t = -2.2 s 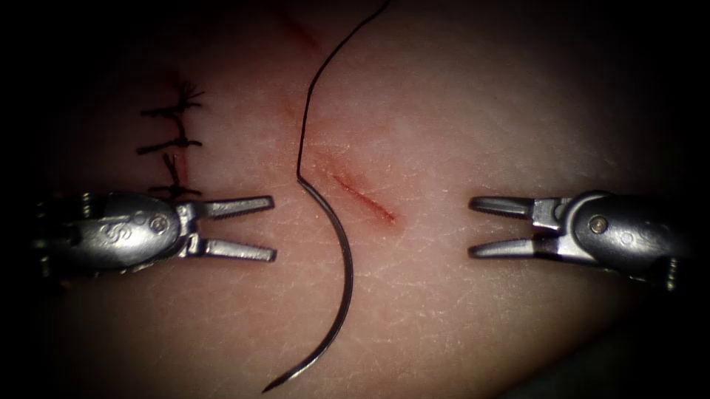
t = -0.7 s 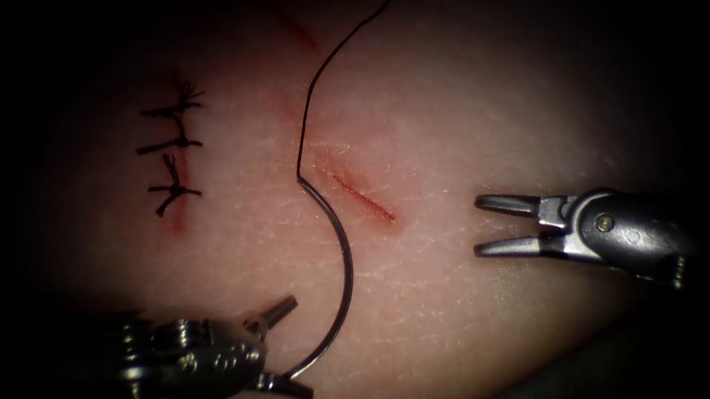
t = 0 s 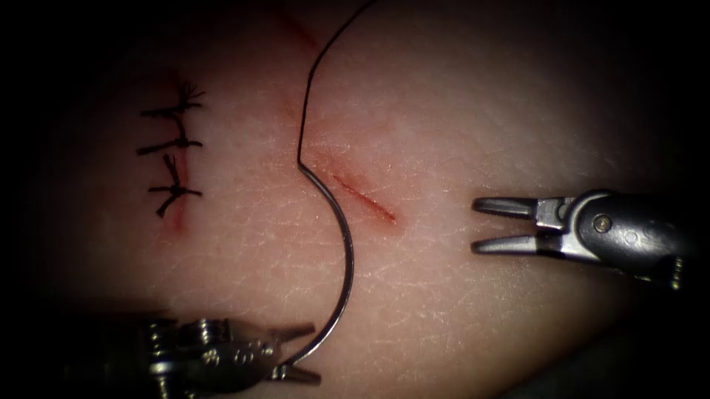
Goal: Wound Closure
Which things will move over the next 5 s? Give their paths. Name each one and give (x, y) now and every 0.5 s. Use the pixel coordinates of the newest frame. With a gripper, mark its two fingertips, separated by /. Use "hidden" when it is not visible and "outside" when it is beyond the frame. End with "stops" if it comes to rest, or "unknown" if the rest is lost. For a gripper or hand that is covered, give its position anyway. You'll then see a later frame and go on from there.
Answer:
curved suture needle: (327, 274) (362, 221) (370, 159) (407, 159) (423, 157) (426, 156) (426, 158) (438, 182) (419, 198) (396, 204) (397, 213)
black suture thread: (317, 70) (383, 47) (366, 13) (415, 13) (440, 10) (453, 11) (453, 11) (466, 25) (470, 39) (457, 48) (456, 55)
left gripper: (314, 328)/(321, 379) (316, 285)/(322, 309) (324, 235)/(333, 261) (349, 227)/(358, 255) (353, 218)/(361, 245) (349, 213)/(358, 242) (335, 197)/(354, 256) (317, 176)/(367, 321) (338, 203)/(378, 325) (389, 195)/(422, 302) (407, 228)/(422, 299)
right gripper: (473, 204)/(472, 247) (469, 191)/(461, 232) (467, 168)/(448, 215) (475, 134)/(428, 188) (478, 118)/(411, 153) (468, 101)/(407, 126) (455, 92)/(427, 100) (434, 93)/(419, 112) (403, 98)/(396, 125) (379, 104)/(374, 134) (376, 114)/(372, 145)

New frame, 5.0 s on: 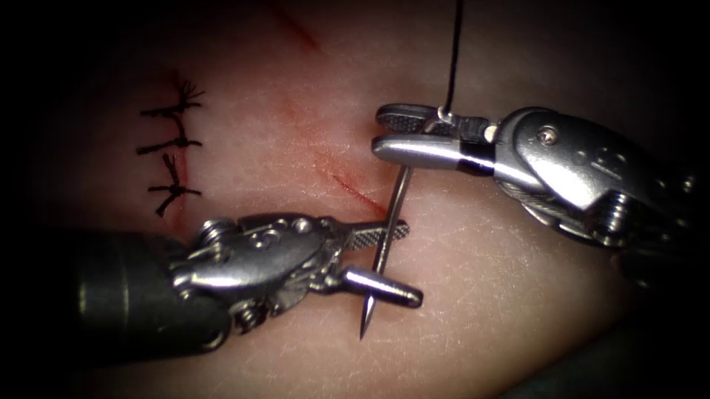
curved suture needle: (397, 213) (384, 223) (390, 208) (385, 215) (372, 217) (367, 211) (391, 170) (406, 131) (395, 123) (384, 114) (381, 107)
black suture thread: (456, 55) (429, 67) (544, 83) (478, 82) (433, 82) (392, 77) (369, 52) (353, 42) (312, 54) (271, 65) (251, 71)
left gripper: (407, 228)/(422, 299) (401, 241)/(405, 262) (393, 225)/(397, 243) (401, 228)/(401, 249) (394, 226)/(392, 246) (378, 212)/(379, 250) (332, 162)/(352, 278) (321, 175)/(349, 282) (329, 188)/(347, 259) (336, 202)/(345, 236) (341, 214)/(344, 225)
right gripper: (376, 114)/(372, 145) (354, 126)/(351, 161) (385, 122)/(366, 219) (379, 105)/(364, 204) (358, 131)/(349, 193) (350, 143)/(344, 176) (387, 102)/(376, 129) (402, 72)/(394, 97) (396, 69)/(387, 93) (389, 66)/(379, 90) (389, 62)/(378, 86)

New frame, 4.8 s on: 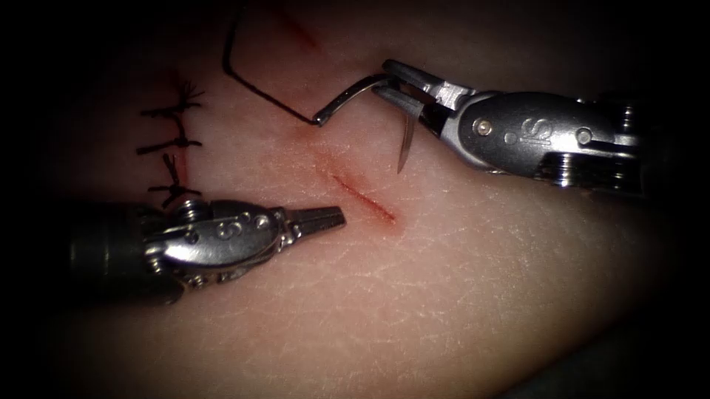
curved suture needle: (377, 109) (387, 105) (383, 106) (376, 121) (368, 139) (363, 158) (358, 168) (359, 180) (373, 183) (395, 174) (406, 171)
black suture thread: (246, 72) (259, 69) (257, 70) (251, 80) (246, 91) (261, 84) (266, 84) (276, 87) (308, 85) (372, 74) (421, 58)
left gripper: (341, 211)/(344, 222) (342, 220)/(345, 231) (340, 221)/(343, 232) (337, 220)/(341, 231) (335, 218)/(338, 229) (332, 218)/(335, 229) (332, 218)/(335, 229) (332, 219)/(335, 230) (335, 221)/(339, 233) (339, 227)/(342, 240) (343, 233)/(346, 245)
right gripper: (385, 64)/(374, 88) (394, 60)/(384, 83) (391, 61)/(380, 84) (383, 75)/(372, 99) (375, 93)/(365, 116) (374, 113)/(364, 135) (372, 124)/(362, 146) (370, 137)/(360, 157) (386, 138)/(375, 158) (410, 124)/(399, 142) (427, 113)/(415, 129)

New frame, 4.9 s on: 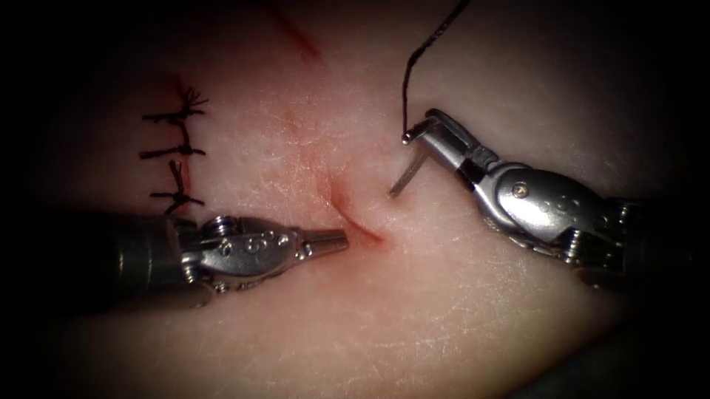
curved suture needle: (407, 172) (399, 170) (392, 168) (378, 168) (355, 174) (351, 178) (360, 180) (369, 183) (377, 183) (387, 174) (382, 173)
black suture thread: (419, 60) (430, 51) (441, 43) (434, 37) (402, 36) (399, 35) (416, 35) (433, 34) (434, 48) (451, 44) (471, 37)
left gripper: (345, 233)/(347, 245) (336, 234)/(339, 245) (327, 234)/(330, 246) (318, 237)/(321, 248) (309, 242)/(312, 253) (308, 241)/(311, 253) (313, 237)/(316, 249) (318, 233)/(321, 245) (316, 234)/(318, 246) (297, 241)/(300, 254) (296, 242)/(299, 256)
right gripper: (428, 113)/(417, 130) (421, 114)/(408, 128) (413, 115)/(399, 125) (397, 118)/(382, 126) (368, 124)/(354, 132) (360, 133)/(348, 140) (366, 143)/(356, 149) (373, 154)/(365, 158) (386, 125)/(362, 142) (424, 100)/(380, 125) (416, 99)/(394, 110)

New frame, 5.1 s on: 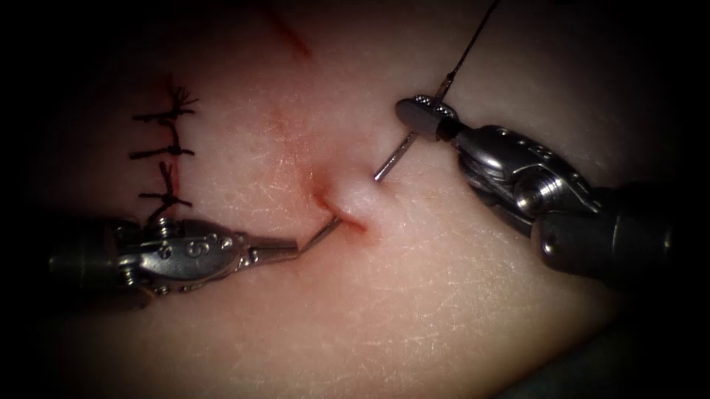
curved suture needle: (380, 173) (376, 182) (372, 191) (368, 201) (371, 200) (381, 195) (356, 229) (347, 219) (354, 175) (360, 131) (402, 190)
black suture thread: (475, 35) (478, 35) (482, 34) (486, 33) (488, 33) (475, 40) (462, 66) (445, 85) (425, 97) (405, 108) (403, 109)
left gripper: (296, 243)/(298, 256) (308, 236)/(305, 257) (319, 229)/(312, 258) (331, 223)/(318, 258) (343, 225)/(329, 273) (353, 235)/(344, 262) (322, 265)/(313, 289) (314, 255)/(307, 283) (330, 217)/(326, 249) (345, 178)/(345, 214) (391, 249)/(390, 278)
right gripper: (415, 99)/(397, 106) (430, 111)/(412, 122) (445, 123)/(427, 137) (459, 135)/(442, 153) (447, 145)/(429, 164) (443, 152)/(424, 172) (443, 165)/(425, 186) (446, 173)/(430, 197) (451, 176)/(437, 204) (456, 180)/(445, 212) (453, 169)/(442, 194)

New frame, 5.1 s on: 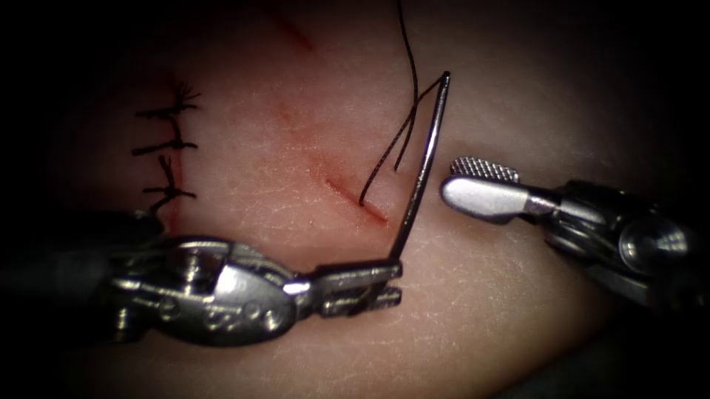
curved suture needle: (412, 207) (412, 211) (415, 208) (419, 208) (424, 205) (430, 200) (431, 203) (419, 204) (404, 180) (395, 148) (377, 147)
black suture thread: (404, 109) (405, 109) (407, 109) (406, 109) (406, 108) (408, 106) (407, 110) (404, 112) (396, 107) (385, 109) (374, 113)
left gripper: (402, 268)/(401, 296) (404, 277)/(403, 303) (408, 274)/(406, 300) (406, 268)/(407, 310) (385, 252)/(385, 291) (353, 231)/(352, 248) (358, 204)/(356, 214) (365, 200)/(361, 207) (362, 204)/(355, 215) (355, 211)/(341, 235) (352, 212)/(336, 237)
right gripper: (451, 166)/(442, 190) (435, 174)/(406, 191) (417, 173)/(385, 185) (406, 170)/(383, 177) (408, 158)/(393, 164) (415, 140)/(401, 152) (416, 137)/(402, 154) (404, 135)/(390, 154) (395, 102)/(378, 123) (393, 70)/(375, 90) (376, 76)/(358, 93)

